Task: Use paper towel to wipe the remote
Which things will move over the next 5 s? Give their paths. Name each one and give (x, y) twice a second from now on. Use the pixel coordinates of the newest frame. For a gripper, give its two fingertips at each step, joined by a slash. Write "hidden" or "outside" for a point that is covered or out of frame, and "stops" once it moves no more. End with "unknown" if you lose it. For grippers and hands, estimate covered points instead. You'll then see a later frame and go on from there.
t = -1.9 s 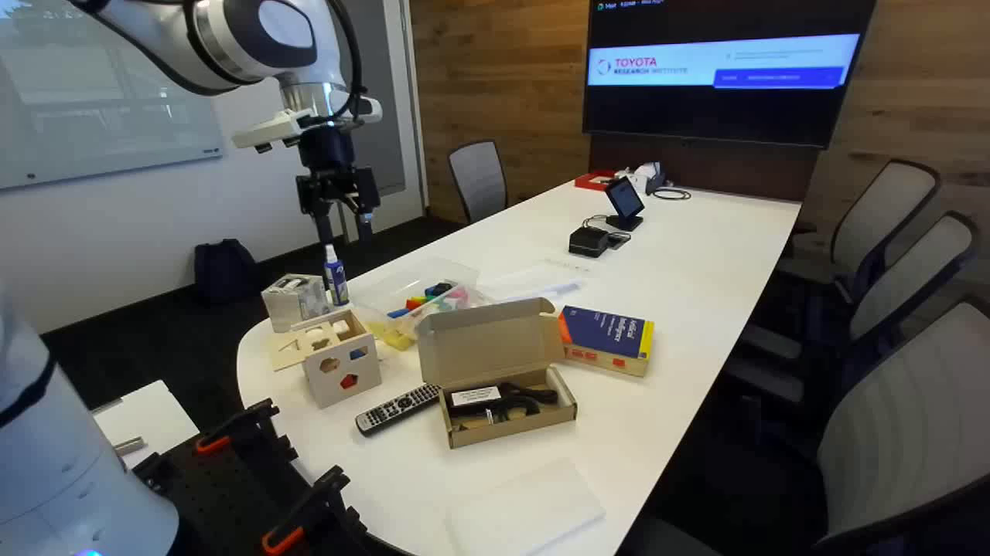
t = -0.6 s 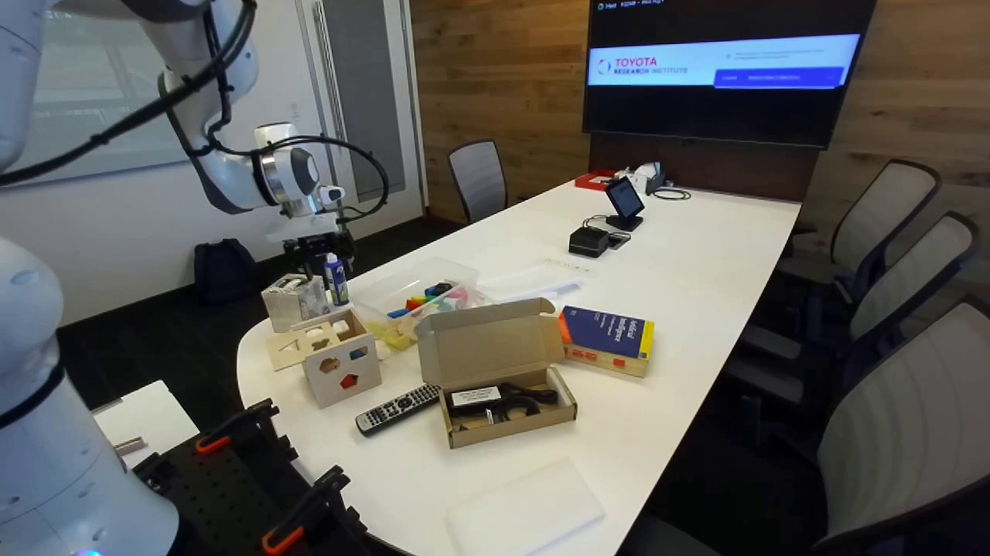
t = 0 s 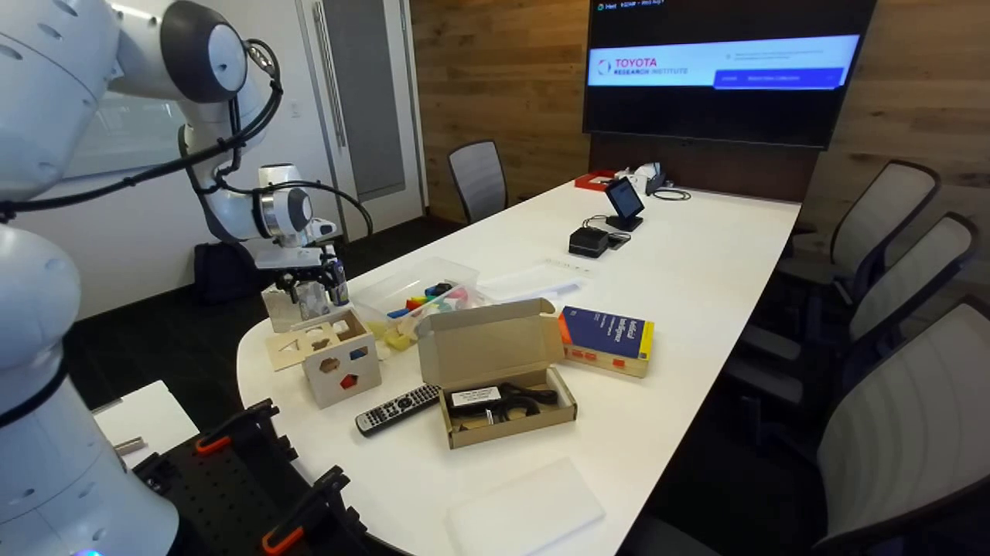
white paper towel: (320, 321) (320, 321) (320, 321) (320, 321) (320, 321) (319, 320) (315, 311) (310, 296) (334, 310) (373, 342) (391, 368)
gripper: (332, 298)/(298, 301) (328, 316)/(299, 315) (331, 329)/(305, 327) (334, 337)/(315, 335) (329, 338)/(326, 338) (327, 332)/(326, 332) (317, 311)/(317, 311) (313, 286)/(312, 286) (325, 290)/(325, 290) (371, 331)/(371, 331) (398, 367)/(397, 367)

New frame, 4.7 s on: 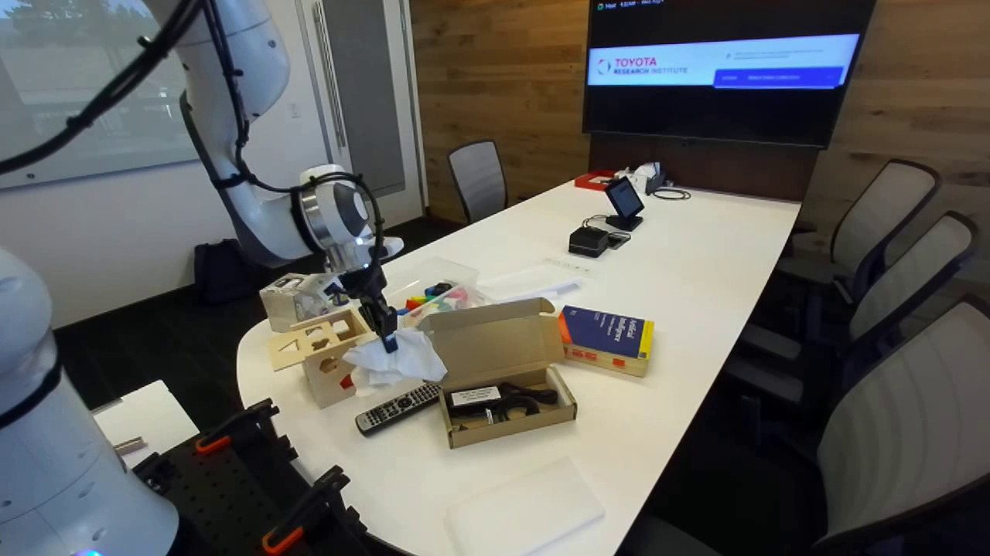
white paper towel: (394, 361) (389, 374) (383, 387) (374, 400) (362, 410) (380, 408) (402, 403) (405, 402) (394, 404) (375, 408) (375, 412)
black remote control: (399, 409) (399, 409) (399, 409) (399, 409) (399, 409) (398, 410) (399, 411) (399, 411) (388, 414) (372, 418) (368, 419)
gripper: (392, 349)/(391, 349) (397, 379)/(397, 378) (393, 388)/(393, 388) (368, 396)/(368, 395) (351, 410)/(351, 409) (379, 402)/(379, 401) (408, 390)/(408, 389) (419, 389)/(419, 389) (394, 404)/(394, 404) (365, 412)/(365, 412) (370, 410)/(369, 410)

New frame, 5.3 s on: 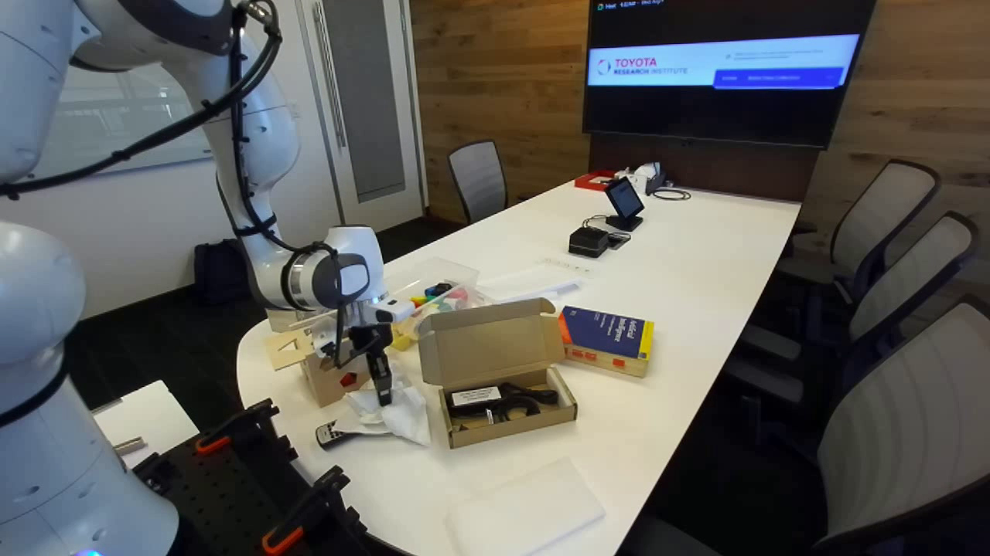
white paper towel: (387, 411) (386, 401) (385, 392) (354, 379) (331, 391) (328, 401) (342, 409) (364, 411) (377, 408) (389, 404) (402, 379)
gripper: (387, 402)/(386, 401) (403, 392)/(403, 391) (384, 384)/(384, 384) (348, 370)/(348, 370) (322, 379)/(321, 379) (319, 391)/(319, 391) (342, 399)/(342, 398) (363, 400)/(363, 400) (379, 397)/(378, 397) (390, 393)/(390, 392) (396, 371)/(396, 371)

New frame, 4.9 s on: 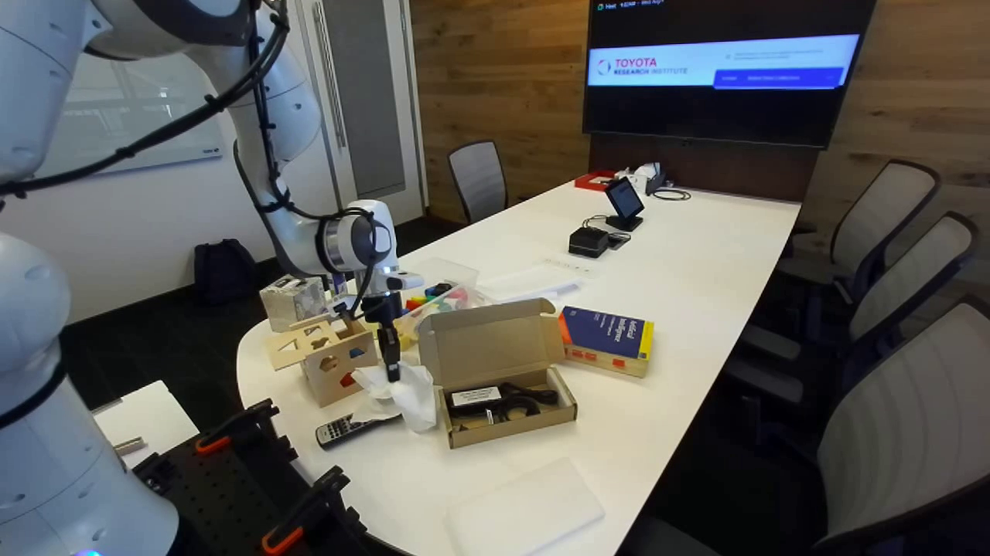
white paper towel: (399, 394) (411, 339) (412, 293) (360, 281) (312, 290) (315, 300) (317, 305) (318, 313) (320, 319) stops
gripper: (395, 380)/(395, 379) (405, 330)/(405, 329) (409, 276)/(409, 276) (364, 268)/(363, 268) (311, 275)/(310, 275) (329, 293)/(328, 293) (328, 300)/(327, 300) (330, 309)/(330, 309) (333, 316)/(327, 315) (343, 310)/(317, 309) (362, 288)/(327, 287)

